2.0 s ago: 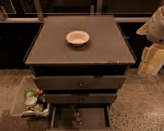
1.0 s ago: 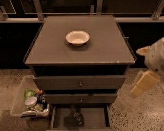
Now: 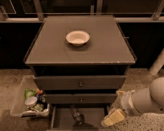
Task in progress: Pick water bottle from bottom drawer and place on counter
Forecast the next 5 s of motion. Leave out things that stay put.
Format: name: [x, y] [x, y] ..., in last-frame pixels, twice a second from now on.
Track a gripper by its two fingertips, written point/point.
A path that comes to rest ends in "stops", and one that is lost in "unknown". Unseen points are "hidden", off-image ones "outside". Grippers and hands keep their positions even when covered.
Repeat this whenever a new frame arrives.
robot gripper: [103, 124]/[117, 92] [99, 126]/[114, 92] [90, 130]/[107, 102] [87, 124]/[106, 99] [86, 122]/[106, 98] [90, 116]/[112, 98] [95, 109]/[119, 97] [96, 106]/[121, 97] [97, 107]/[121, 98] [89, 111]/[112, 102] [79, 114]/[100, 106]

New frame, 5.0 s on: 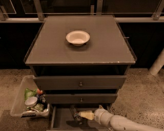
robot gripper: [79, 114]/[100, 106] [77, 116]/[97, 108] [75, 117]/[95, 109] [72, 118]/[91, 111] [68, 120]/[87, 112] [67, 123]/[86, 112] [66, 123]/[86, 111] [66, 124]/[84, 112] [66, 124]/[84, 112] [67, 121]/[84, 110] [67, 119]/[84, 108]

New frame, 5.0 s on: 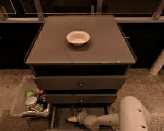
clear plastic water bottle: [76, 115] [76, 115] [76, 114] [76, 114] [76, 114] [78, 114] [83, 114] [89, 111] [95, 112] [93, 113] [93, 114]
robot gripper: [67, 119]/[84, 108] [68, 119]/[82, 109] [70, 116]/[80, 110] [72, 115]/[79, 110] [73, 116]/[80, 110] [75, 116]/[81, 111] [80, 117]/[85, 111] [86, 114]/[90, 108] [92, 116]/[96, 108] [91, 117]/[95, 110] [91, 118]/[94, 110]

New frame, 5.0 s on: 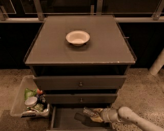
clear plastic water bottle: [93, 114] [94, 111] [95, 110] [101, 102] [102, 101] [108, 97] [120, 90] [131, 80] [143, 72] [143, 67] [145, 53]
robot gripper: [91, 118]/[94, 110] [92, 116]/[96, 108] [93, 115]/[97, 106] [100, 108]/[105, 99] [101, 108]/[106, 98] [106, 103]/[111, 92] [119, 97]/[123, 85] [131, 87]/[134, 75] [141, 79]/[146, 67] [141, 74]/[145, 61] [143, 60]/[146, 47]

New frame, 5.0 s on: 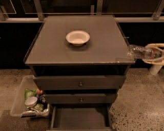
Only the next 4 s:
clear plastic water bottle: [145, 53] [136, 45] [127, 37] [119, 32] [114, 34] [110, 34] [109, 35] [108, 37] [107, 39]
robot gripper: [143, 60]/[146, 47] [134, 52]/[136, 39] [125, 44]/[127, 31] [118, 39]/[119, 26] [113, 40]/[114, 28] [109, 40]/[110, 29] [107, 40]/[109, 29] [107, 44]/[108, 32] [106, 47]/[107, 32]

